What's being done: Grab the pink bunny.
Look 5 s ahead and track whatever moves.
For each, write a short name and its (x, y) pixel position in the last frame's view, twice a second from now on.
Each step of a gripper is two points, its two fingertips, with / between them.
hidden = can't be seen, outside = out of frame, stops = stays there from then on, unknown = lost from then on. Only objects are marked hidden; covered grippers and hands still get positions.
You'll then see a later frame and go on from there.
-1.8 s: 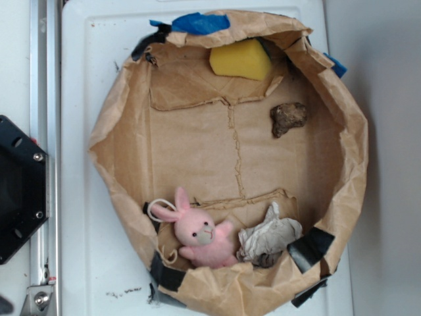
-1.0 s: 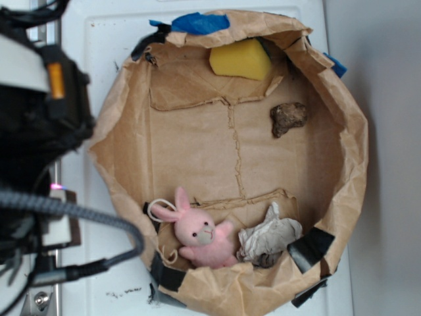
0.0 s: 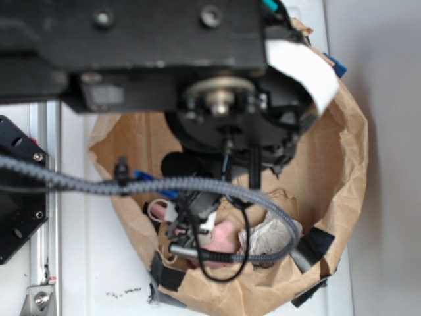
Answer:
pink plush bunny: (201, 237) (201, 237) (201, 237) (201, 237) (201, 237) (201, 237) (201, 237) (201, 237) (201, 237) (198, 242) (197, 245)
robot's right gripper: (221, 126)/(203, 207) (221, 127)/(203, 208) (169, 137)/(149, 203) (183, 101)/(169, 170) (225, 101)/(219, 169) (242, 118)/(235, 178) (252, 171)/(232, 230) (251, 194)/(225, 255) (254, 204)/(224, 262) (242, 202)/(210, 252) (223, 200)/(187, 250)

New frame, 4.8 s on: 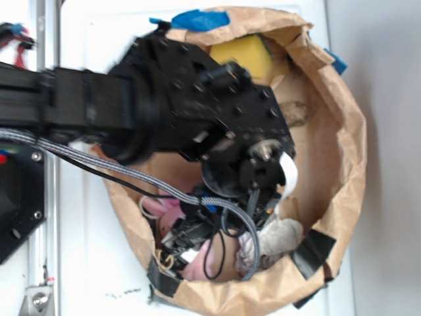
pink plush bunny: (196, 245) (199, 246) (203, 247) (206, 248) (207, 248) (210, 247) (213, 245) (220, 243) (223, 242) (225, 240) (202, 190)
robot's right gripper: (226, 202)/(191, 251) (227, 193)/(190, 243) (238, 194)/(201, 243) (233, 201)/(194, 249) (229, 204)/(183, 245) (235, 200)/(189, 241) (244, 209)/(203, 247) (234, 217)/(207, 244) (228, 218)/(206, 242) (224, 218)/(208, 237) (182, 146)/(173, 163)

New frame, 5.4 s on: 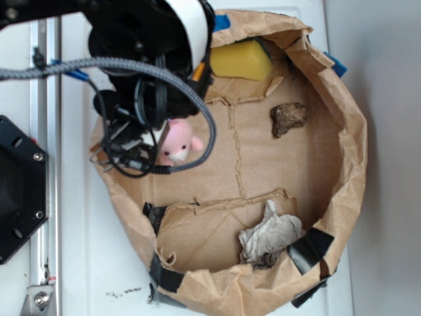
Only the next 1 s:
pink plush bunny: (176, 140) (205, 124) (231, 115)
robot's right gripper: (173, 125)/(165, 143) (203, 113)/(197, 130) (240, 95)/(238, 113)

